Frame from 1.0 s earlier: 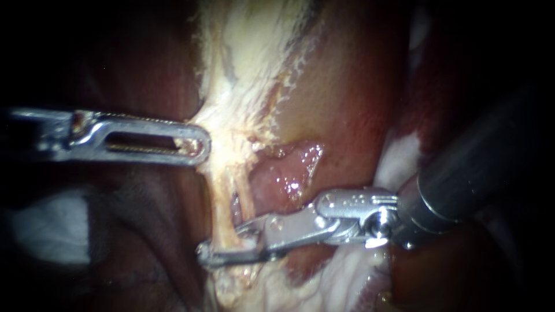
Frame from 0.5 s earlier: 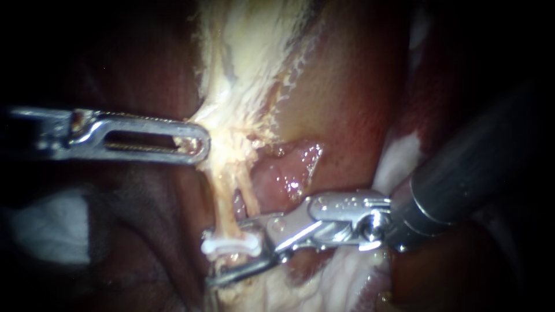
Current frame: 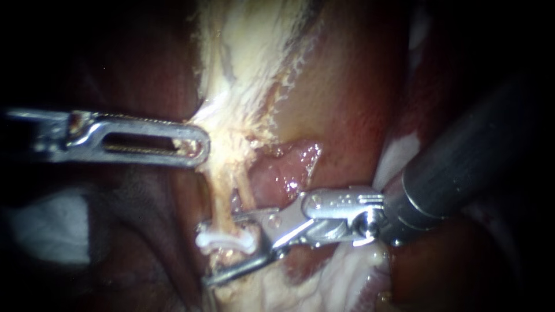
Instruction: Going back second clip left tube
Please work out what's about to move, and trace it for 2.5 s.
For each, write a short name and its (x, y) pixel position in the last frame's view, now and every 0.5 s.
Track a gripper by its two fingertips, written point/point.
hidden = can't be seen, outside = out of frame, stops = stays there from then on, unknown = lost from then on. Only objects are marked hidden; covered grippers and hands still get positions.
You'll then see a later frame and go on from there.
white surgical clip: (226, 240) (226, 236) (229, 242) (228, 244) (231, 244) (241, 244)
left gripper: (210, 148)/(206, 142) (209, 151)/(205, 145) (205, 146)/(200, 140) (205, 146)/(200, 140) (209, 146)/(205, 140) (228, 146)/(224, 140)
right gripper: (200, 226)/(204, 283) (199, 211)/(206, 268) (249, 224)/(259, 280) (305, 180)/(315, 244) (337, 159)/(347, 226) (344, 157)/(355, 224)

